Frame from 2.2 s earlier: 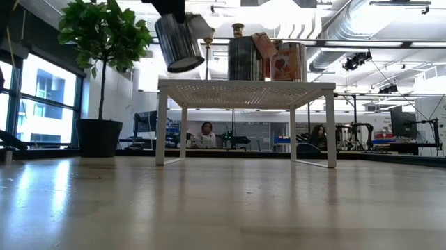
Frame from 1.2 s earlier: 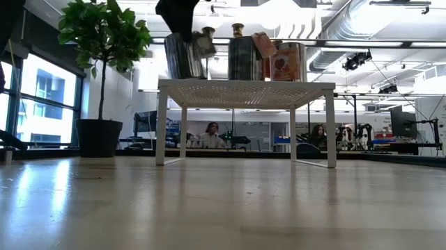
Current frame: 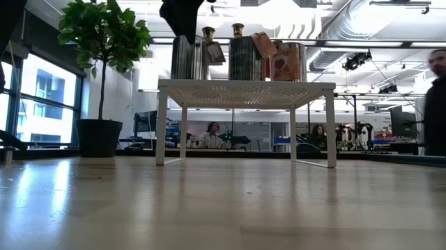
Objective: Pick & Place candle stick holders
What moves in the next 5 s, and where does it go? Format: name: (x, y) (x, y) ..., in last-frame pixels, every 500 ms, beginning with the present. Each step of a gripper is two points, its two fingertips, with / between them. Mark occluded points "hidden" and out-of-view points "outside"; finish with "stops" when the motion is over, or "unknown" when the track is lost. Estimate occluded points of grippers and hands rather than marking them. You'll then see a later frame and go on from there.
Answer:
robot's left gripper: (185, 39)/(192, 34) (186, 40)/(192, 36) (187, 39)/(192, 37) (187, 40)/(194, 36) (190, 25)/(200, 11) outside outside outside outside outside outside

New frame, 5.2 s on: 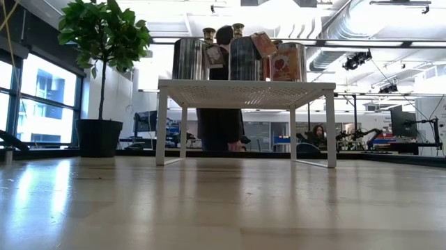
robot's left gripper: outside outside outside outside outside outside (99, 17)/(99, 17) (104, 43)/(104, 43) (104, 46)/(104, 46) (105, 48)/(105, 48) (106, 49)/(106, 49)
robot's right gripper: outside outside outside outside outside (376, 3)/(376, 3) (371, 27)/(371, 27) (369, 38)/(369, 38) (369, 50)/(369, 50) (373, 45)/(373, 45) (370, 44)/(370, 44)

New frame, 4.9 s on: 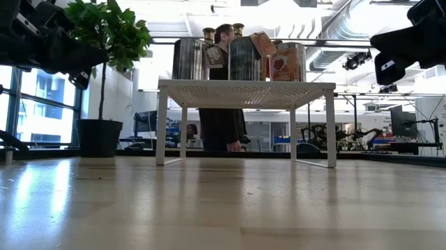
robot's left gripper: (105, 49)/(105, 49) (106, 50)/(106, 50) (108, 61)/(108, 61) (109, 59)/(109, 59) stops
robot's right gripper: (373, 42)/(373, 42) (360, 54)/(360, 54) (354, 64)/(354, 64) stops

